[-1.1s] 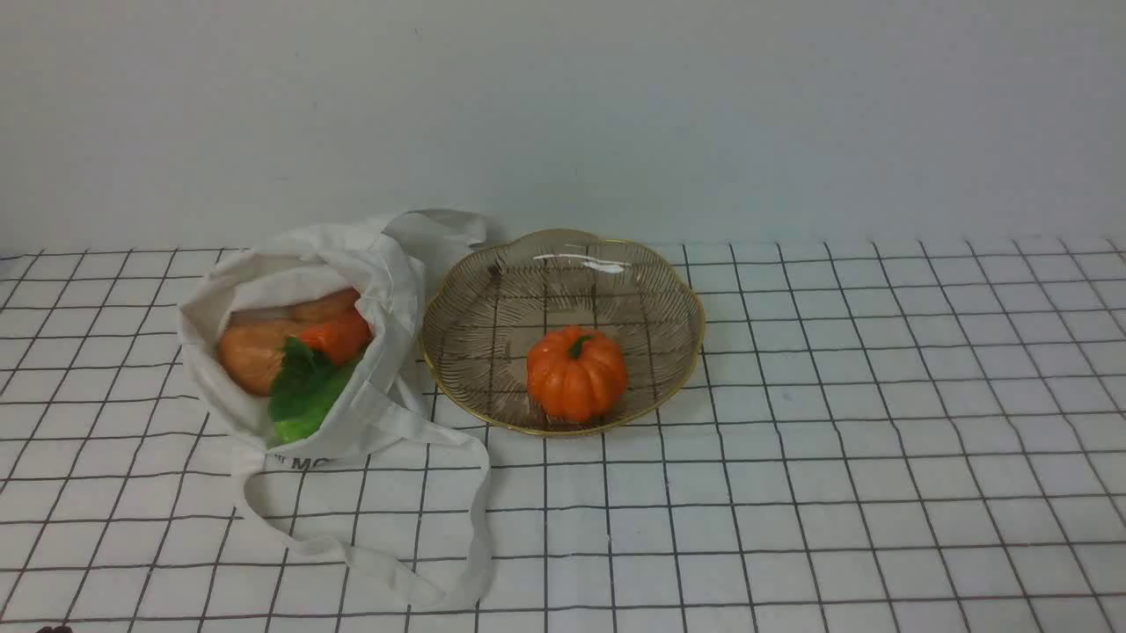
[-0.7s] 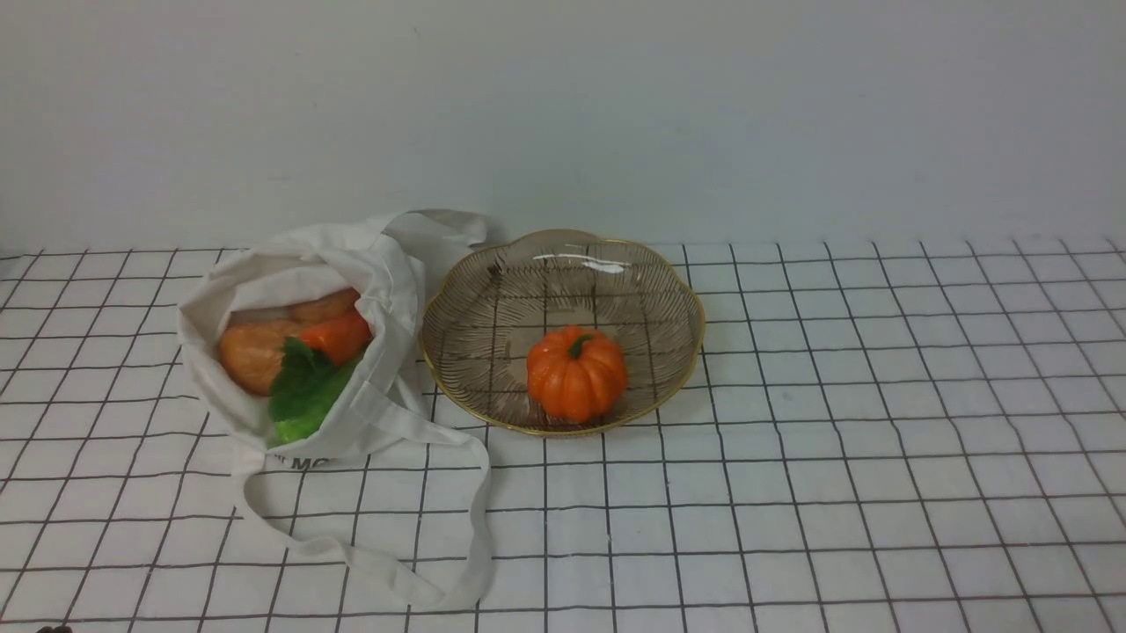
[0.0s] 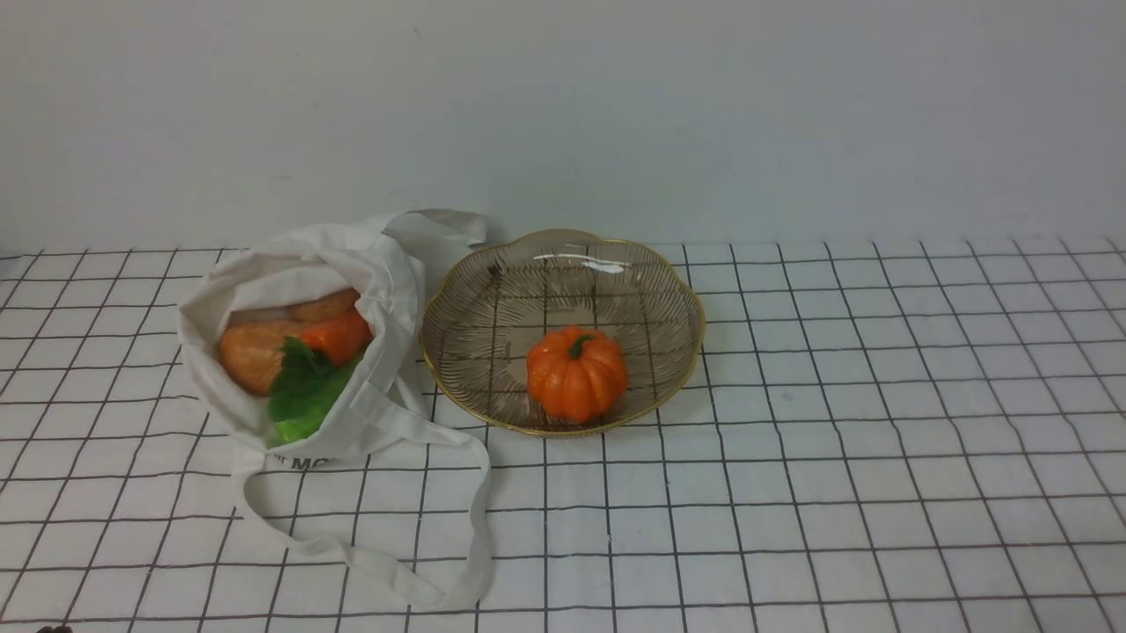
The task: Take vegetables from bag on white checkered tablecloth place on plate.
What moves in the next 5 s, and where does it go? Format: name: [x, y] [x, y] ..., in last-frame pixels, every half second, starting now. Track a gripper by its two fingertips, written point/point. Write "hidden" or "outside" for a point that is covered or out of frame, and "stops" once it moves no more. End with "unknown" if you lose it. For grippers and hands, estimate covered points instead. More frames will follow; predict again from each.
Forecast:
orange carrot with green leaves: [329, 346] [329, 346] [329, 346] [329, 346] [329, 346] [323, 349] [313, 354] [293, 292] [446, 308] [518, 334] [515, 334]
robot's left gripper: outside outside [155, 603]/[155, 603] [180, 498]/[185, 497] [244, 339]/[308, 334] [299, 302]/[365, 308] [320, 331]/[355, 335] [245, 259]/[289, 262] [504, 273]/[542, 278] [508, 275]/[563, 282] [349, 87]/[349, 87]

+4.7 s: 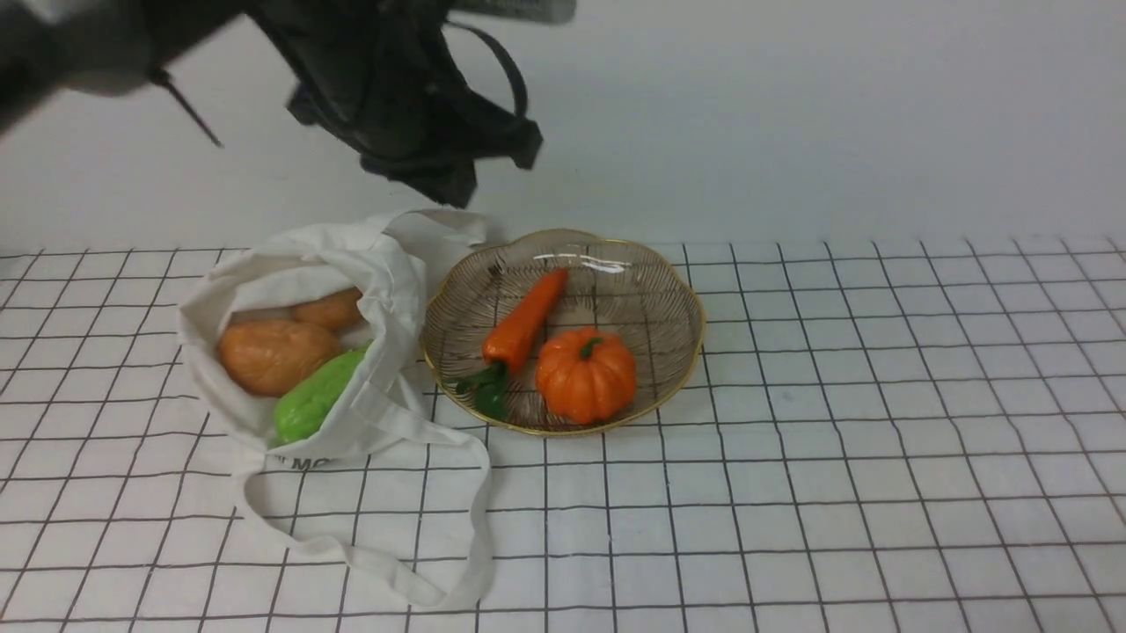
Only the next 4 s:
robot's left gripper: [466, 178]/[475, 180] [277, 278]/[277, 278] [99, 507]/[99, 507] [87, 574]/[87, 574] outside outside stops

